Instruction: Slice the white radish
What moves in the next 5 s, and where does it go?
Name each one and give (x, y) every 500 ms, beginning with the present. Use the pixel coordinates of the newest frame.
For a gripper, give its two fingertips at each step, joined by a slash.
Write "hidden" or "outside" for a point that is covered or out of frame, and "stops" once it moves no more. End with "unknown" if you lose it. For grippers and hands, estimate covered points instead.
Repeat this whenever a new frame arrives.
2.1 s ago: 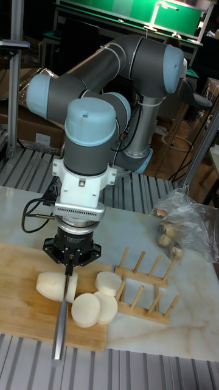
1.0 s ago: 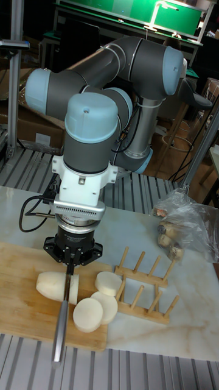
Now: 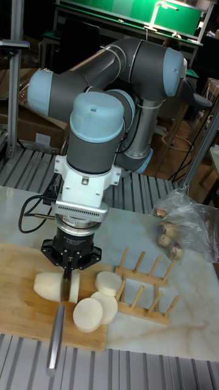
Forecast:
steel knife: (59, 326) (58, 327) (57, 328) (56, 330) (57, 331) (58, 332) (60, 332) (62, 332) (63, 332) (63, 332) (63, 326)
black two-finger gripper: (65, 278)/(69, 279) (63, 282)/(69, 283) (61, 285)/(68, 286) (60, 289)/(68, 290) (61, 292)/(68, 293) (62, 296)/(68, 296) (63, 298)/(68, 299) (63, 300)/(68, 300) (63, 300)/(68, 301) (63, 301)/(68, 301) (63, 295)/(68, 295)

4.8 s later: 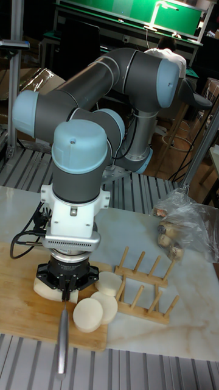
steel knife: (64, 332) (63, 318) (61, 308) (55, 302) (55, 306) (55, 309) (55, 310) (55, 312) (54, 316) (53, 320) (54, 323)
black two-finger gripper: (63, 301)/(68, 301) (64, 285)/(68, 285) (62, 273)/(67, 273) (55, 268)/(60, 269) (54, 272)/(59, 272) (54, 276)/(58, 276) (54, 277)/(58, 278) (54, 278)/(58, 279) (53, 282)/(57, 282) (53, 285)/(58, 285) (54, 287)/(59, 287)

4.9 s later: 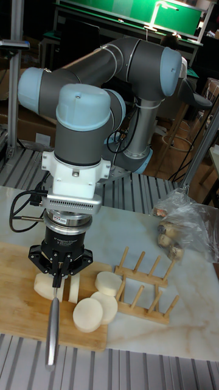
steel knife: (54, 323) (54, 323) (53, 322) (53, 322) (53, 326) (52, 334) (52, 338) (53, 338) stops
peeled white radish: (49, 287) (50, 286) (50, 286) (49, 285) (49, 286) (49, 289) stops
black two-finger gripper: (54, 287)/(59, 288) (55, 287)/(59, 287) (54, 286)/(58, 287) (54, 286)/(58, 287) (53, 286)/(58, 286) (51, 284)/(60, 284) (51, 285)/(60, 285) (51, 288)/(58, 288) (51, 292)/(57, 292) (52, 292)/(57, 292) (53, 291)/(58, 291)

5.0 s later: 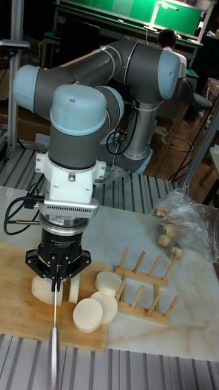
steel knife: (54, 338) (53, 325) (52, 318) (51, 320) (51, 322) stops
peeled white radish: (48, 290) (46, 278) (45, 272) (46, 275) (46, 278) stops
black two-finger gripper: (53, 291)/(58, 291) (52, 280)/(57, 280) (51, 272)/(57, 272) (49, 272)/(57, 272) (48, 271)/(57, 271) (47, 271)/(57, 271) (47, 270)/(57, 269) (48, 270)/(58, 270) (49, 271)/(60, 270) (50, 272)/(61, 271) (49, 272)/(60, 272)

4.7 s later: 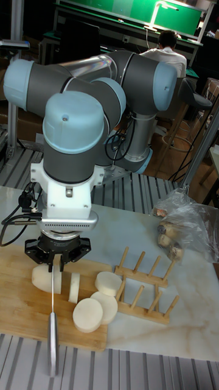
steel knife: (53, 323) (52, 323) (51, 323) (50, 323) (50, 323) (50, 323) (51, 323) (52, 322) (54, 321) (57, 320) (56, 318)
black two-finger gripper: (50, 272)/(62, 271) (48, 273)/(59, 272) (46, 274)/(56, 274) (45, 274)/(55, 273) (45, 272)/(55, 271) (45, 270)/(55, 269) (46, 267)/(56, 267) (48, 263)/(57, 263) (50, 260)/(57, 260) (51, 259)/(56, 259) (52, 258)/(56, 258)

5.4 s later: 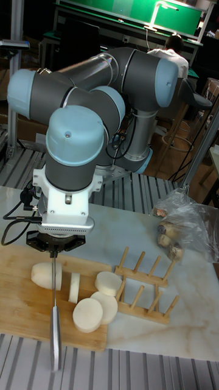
steel knife: (55, 316) (55, 316) (55, 315) (55, 323) (54, 336) (55, 332) (56, 327) (54, 329) (52, 333) (51, 335) (50, 337)
peeled white radish: (47, 276) (48, 276) (49, 276) (49, 285) (48, 301) (49, 296) (50, 290) (51, 290) (51, 292) (50, 293) (50, 294)
thin white radish slice: (74, 288) (75, 289) (75, 290) (75, 292) (75, 294) stops
round white radish slice: (88, 315) (88, 316) (89, 318) (88, 320) (87, 324) stops
round white radish slice: (104, 307) (104, 309) (105, 310) (104, 312) (104, 315) stops
wooden cutting board: (52, 297) (52, 298) (53, 299) (53, 301) (52, 303) stops
black two-finger gripper: (52, 257)/(56, 258) (52, 259)/(56, 259) (53, 261)/(57, 261) (53, 270)/(57, 270) (53, 284)/(57, 284) (54, 279)/(58, 279) (55, 274)/(59, 275) (55, 275)/(60, 275) (54, 277)/(61, 278) (53, 280)/(60, 280) (52, 282)/(58, 282)

